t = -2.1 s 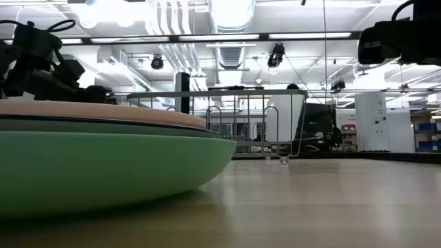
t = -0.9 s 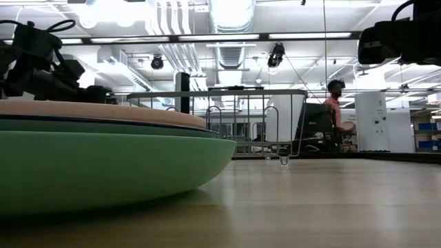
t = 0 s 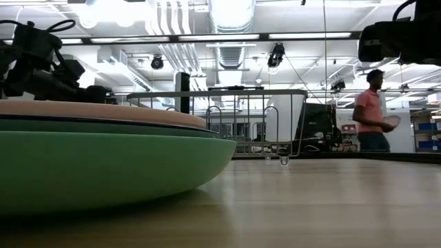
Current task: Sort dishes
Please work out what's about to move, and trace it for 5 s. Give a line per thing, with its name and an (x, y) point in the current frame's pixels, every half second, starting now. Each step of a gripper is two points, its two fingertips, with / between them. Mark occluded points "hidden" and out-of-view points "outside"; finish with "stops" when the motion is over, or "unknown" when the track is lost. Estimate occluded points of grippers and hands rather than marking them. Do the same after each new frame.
left gripper: (116, 103)/(110, 104) (116, 103)/(110, 104) (116, 103)/(110, 104) (116, 103)/(110, 104) (116, 103)/(110, 104) (120, 105)/(115, 106) (126, 97)/(123, 99) (127, 94)/(124, 96) (124, 54)/(121, 57) (115, 34)/(112, 38) (103, 33)/(100, 39)
right gripper: (375, 26)/(379, 25) (369, 24)/(374, 23) (368, 25)/(373, 24) (367, 26)/(371, 25) (365, 27)/(370, 25) (354, 33)/(358, 30) (354, 30)/(358, 27) (355, 28)/(358, 25) (365, 9)/(369, 7) (355, 1)/(359, 0) (328, 3)/(331, 0)

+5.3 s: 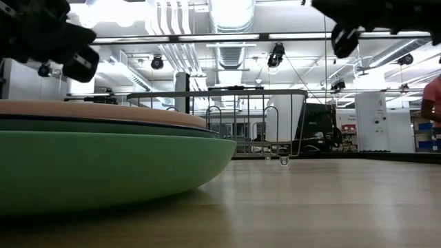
left gripper: (96, 33)/(92, 39) (92, 63)/(87, 68) (115, 6)/(112, 11) (88, 25)/(83, 29) (90, 82)/(85, 84) (94, 91)/(89, 94) (100, 102)/(95, 104) (102, 110)/(96, 111) (117, 87)/(116, 86) (144, 48)/(151, 41) (164, 21)/(177, 10)
right gripper: (311, 4)/(314, 0) (276, 28)/(278, 24) (277, 0)/(282, 0) (300, 0)/(306, 0) (288, 1)/(293, 0) (294, 0)/(299, 0) (300, 1)/(304, 0) (305, 18)/(306, 14) (305, 23)/(305, 18) (301, 14)/(302, 9) (303, 15)/(304, 10)

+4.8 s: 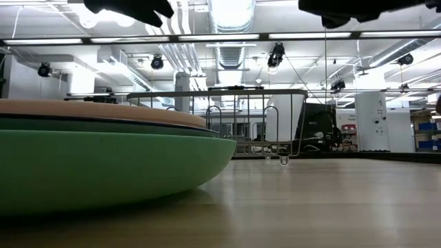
left gripper: (161, 25)/(172, 14) (167, 19)/(182, 7) (170, 17)/(186, 4) (185, 13)/(193, 2) (200, 10)/(200, 0) outside outside outside outside (262, 17)/(282, 9) (269, 31)/(289, 22)
right gripper: (299, 8)/(300, 3) (305, 20)/(305, 15) (309, 20)/(310, 15) (326, 12)/(328, 7) (345, 5)/(349, 1) (362, 10)/(367, 6) (379, 15)/(384, 12) (385, 13)/(390, 9) (391, 10)/(396, 6) (388, 5)/(393, 2) (374, 8)/(378, 5)

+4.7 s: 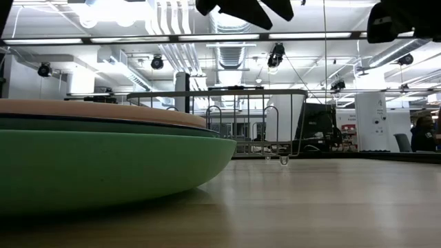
left gripper: (271, 28)/(291, 19) (268, 33)/(287, 25) (271, 33)/(290, 24) (273, 32)/(291, 23) (276, 30)/(293, 21) (276, 32)/(292, 23) (275, 31)/(292, 22) (271, 30)/(289, 21) (267, 29)/(287, 20) (265, 23)/(286, 12) (272, 16)/(293, 3)
right gripper: (381, 1)/(386, 0) (370, 13)/(373, 9) (365, 18)/(368, 13) (367, 25)/(371, 21) (367, 26)/(371, 23) (367, 26)/(371, 23) (368, 25)/(372, 21) (371, 18)/(375, 14) (377, 12)/(380, 7) (381, 13)/(385, 8) (380, 21)/(385, 17)

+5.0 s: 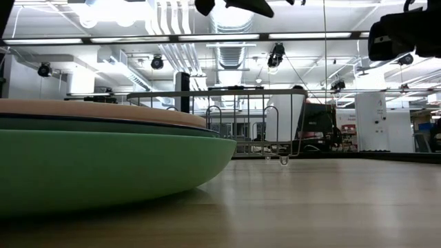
peach plate: (86, 120) (86, 120) (86, 120) (86, 120) (86, 120) (86, 120) (72, 71) (67, 57) (67, 55) (67, 57) (73, 64)
white plate with dark rim: (93, 136) (93, 136) (93, 136) (93, 136) (93, 136) (93, 136) (92, 129) (92, 126) (91, 124) (91, 123) (94, 132)
left gripper: (272, 16)/(293, 3) (175, 49)/(190, 40) (104, 59)/(113, 53) (80, 64)/(85, 60) (78, 82)/(82, 77) (66, 105)/(63, 102) outside outside outside outside outside
right gripper: (380, 21)/(385, 17) (381, 27)/(385, 23) (375, 35)/(379, 31) (363, 36)/(366, 31) (347, 27)/(349, 23) (326, 24)/(327, 19) (290, 21)/(290, 15) (254, 41)/(251, 32) (208, 56)/(201, 35) (174, 50)/(163, 17) (158, 53)/(155, 23)

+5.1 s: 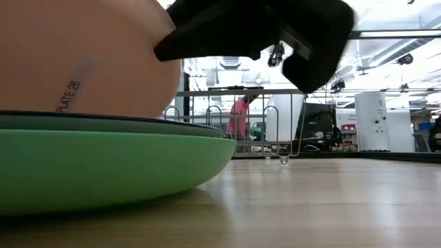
peach plate: (74, 66) (148, 40) (245, 67) (324, 142) (352, 166) (358, 169) stops
white plate with dark rim: (95, 134) (95, 135) (95, 135) (95, 135) (95, 135) (95, 135) (97, 136) (103, 135) (109, 132) (112, 128) (113, 126)
left gripper: outside (41, 37)/(46, 33) (41, 42)/(48, 39) (40, 62)/(49, 59) (28, 68)/(50, 71) (26, 74)/(37, 71) (18, 111)/(13, 113) (24, 120)/(15, 124) (31, 120)/(20, 124) (35, 119)/(20, 123) (41, 116)/(27, 122)
right gripper: (156, 54)/(154, 26) (200, 59)/(202, 37) (288, 82)/(291, 67) (390, 150)/(386, 134) (430, 180)/(412, 166) (440, 130)/(429, 126) (326, 66)/(321, 47) (272, 98)/(262, 83) (252, 129)/(237, 115) (227, 136)/(213, 113) (213, 137)/(206, 115)

